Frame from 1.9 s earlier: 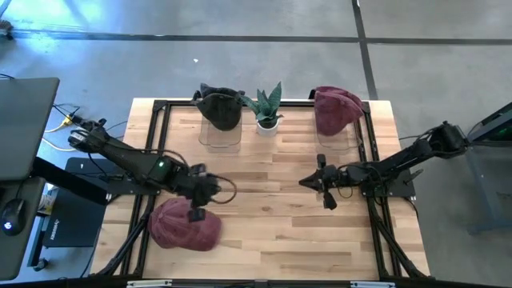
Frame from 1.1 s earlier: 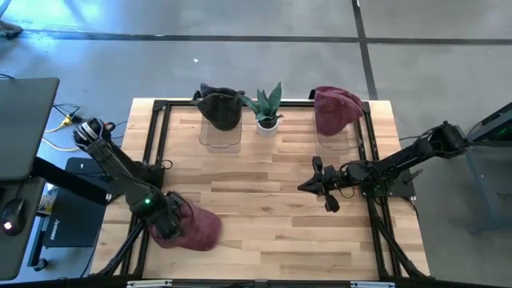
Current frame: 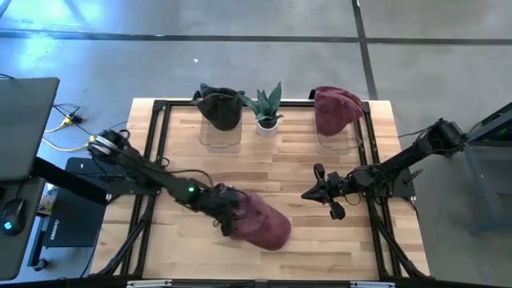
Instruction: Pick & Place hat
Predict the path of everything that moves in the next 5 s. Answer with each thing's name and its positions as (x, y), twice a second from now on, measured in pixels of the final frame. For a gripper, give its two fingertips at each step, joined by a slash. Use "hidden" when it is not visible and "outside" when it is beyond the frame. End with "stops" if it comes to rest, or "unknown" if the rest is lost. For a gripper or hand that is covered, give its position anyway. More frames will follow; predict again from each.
maroon baseball cap: (256, 222) (255, 222) (254, 222) (254, 222) (259, 223) (266, 212) (258, 167) (271, 206) (269, 212) stops
robot's left gripper: (238, 207)/(241, 217) (246, 212)/(247, 216) (254, 200)/(254, 200) (221, 195)/(224, 204) (234, 209)/(236, 216) (259, 198)/(259, 198) (258, 186)/(258, 187) (263, 227)/(261, 230) (253, 215)/(250, 222) (250, 212)/(249, 220) (246, 212)/(245, 220)
robot's right gripper: (302, 197)/(302, 197) (302, 197)/(302, 197) (304, 199)/(304, 199) (305, 202)/(305, 202) (304, 198)/(303, 198) (303, 198)/(303, 197) (303, 198)/(303, 198) (305, 204)/(305, 204) (293, 220)/(291, 213) (280, 240)/(279, 236) (278, 216)/(278, 216)

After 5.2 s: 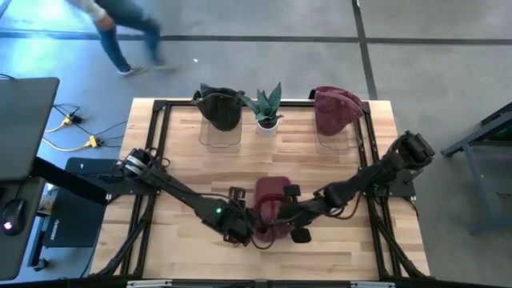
maroon baseball cap: (272, 210) (271, 210) (270, 212) (270, 216) (278, 210) (288, 190) (293, 186) (292, 192) (286, 195) (280, 186) (279, 187)
robot's left gripper: (245, 207)/(244, 215) (241, 191)/(244, 198) (256, 192)/(259, 197) (259, 198)/(262, 202) (271, 198)/(271, 199) (280, 175)/(280, 175) (283, 181)/(283, 181) (282, 184)/(282, 184) (278, 178)/(278, 178) (273, 170)/(273, 170) (272, 171)/(272, 171)
robot's right gripper: (279, 218)/(279, 217) (284, 222)/(284, 222) (285, 229)/(283, 224) (284, 229)/(283, 224) (283, 227)/(282, 222) (280, 202)/(280, 202) (283, 180)/(283, 180) (283, 181)/(283, 181) (278, 232)/(276, 225) (277, 222)/(274, 213) (278, 214)/(278, 213)

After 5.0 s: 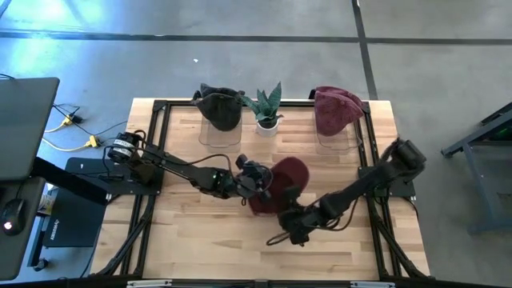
maroon baseball cap: (279, 187) (279, 194) (278, 201) (281, 202) (281, 200) (281, 199) (280, 199) (280, 198) (282, 199) (286, 204) (292, 209)
robot's left gripper: (272, 171)/(272, 171) (274, 186)/(275, 187) (274, 181)/(277, 190) (261, 214)/(260, 222) (270, 208)/(270, 215) (266, 181)/(269, 187) (267, 198)/(269, 204) (265, 204)/(266, 210) (265, 203)/(266, 209) (266, 203)/(267, 209) (273, 200)/(275, 206)
robot's right gripper: (278, 214)/(278, 213) (298, 203)/(298, 202) (291, 209)/(291, 208) (288, 201)/(289, 196) (292, 214)/(293, 207) (294, 220)/(293, 215) (291, 223)/(291, 223) (293, 229)/(288, 222) (288, 214)/(287, 213) (293, 228)/(292, 227) (294, 228)/(293, 227)

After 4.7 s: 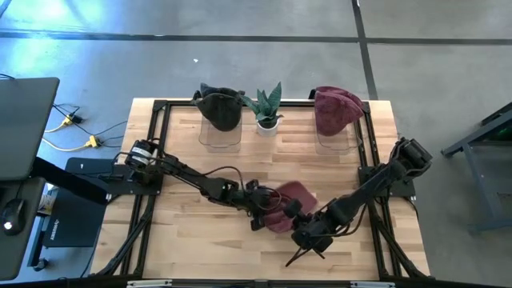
maroon baseball cap: (287, 206) (295, 210) (300, 213) (298, 210) (299, 209) (302, 210) (291, 212) (287, 212) (287, 213) (287, 213) (289, 216)
robot's left gripper: (271, 205)/(272, 211) (270, 191)/(272, 196) (278, 212)/(277, 214) (282, 224)/(277, 233) (286, 212)/(284, 224) (281, 222)/(280, 223) (274, 229)/(274, 229) (274, 230)/(274, 230) (274, 228)/(270, 235) (275, 203)/(274, 205) (278, 201)/(278, 201)
robot's right gripper: (295, 229)/(293, 227) (297, 235)/(296, 234) (299, 237)/(298, 237) (297, 232)/(297, 232) (296, 230)/(296, 230) (302, 235)/(302, 234) (305, 237)/(302, 228) (313, 219)/(311, 214) (310, 214)/(310, 214) (311, 217)/(311, 217) (311, 221)/(311, 220)

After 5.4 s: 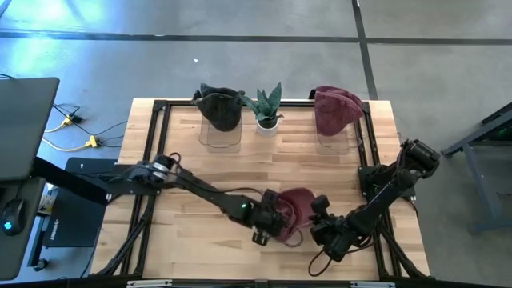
maroon baseball cap: (291, 214) (290, 215) (289, 208) (288, 210) (298, 216) (306, 225) (310, 237) (314, 239) (314, 238) (308, 234) (311, 215)
robot's left gripper: (277, 217)/(277, 217) (278, 226)/(278, 226) (267, 218)/(267, 219) (244, 199)/(243, 199) (250, 205)/(250, 205) (280, 201)/(277, 208) (299, 216)/(290, 228) (298, 221)/(294, 227) (299, 220)/(296, 224) (303, 213)/(295, 226) (298, 221)/(297, 223)
robot's right gripper: (310, 218)/(310, 218) (307, 216)/(306, 215) (308, 215)/(308, 214) (310, 216)/(310, 215) (323, 219)/(323, 219) (322, 218)/(321, 217) (325, 225)/(325, 224) (325, 226)/(325, 226) (326, 226)/(325, 225) (324, 224)/(324, 223) (319, 221)/(319, 220)

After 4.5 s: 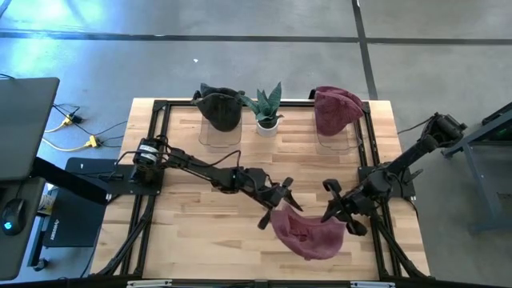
maroon baseball cap: (308, 234) (311, 215) (309, 199) (296, 188) (294, 182) (294, 182) (295, 186) (296, 184) (297, 182) (296, 184) (297, 193)
robot's left gripper: (303, 213)/(295, 226) (298, 221)/(297, 223) (287, 203)/(287, 204) (268, 193)/(268, 193) (269, 190)/(269, 190) (270, 190)/(270, 190) (271, 190)/(271, 190) (271, 188)/(271, 188) (271, 190)/(271, 190) (271, 190)/(271, 190) (272, 199)/(271, 202)
robot's right gripper: (324, 224)/(324, 223) (319, 221)/(319, 220) (313, 203)/(312, 190) (323, 207)/(321, 194) (314, 204)/(312, 194) (313, 192)/(313, 185) (310, 209)/(308, 202) (306, 209)/(303, 195) (310, 195)/(309, 181) (308, 205)/(306, 196) (312, 206)/(312, 205)

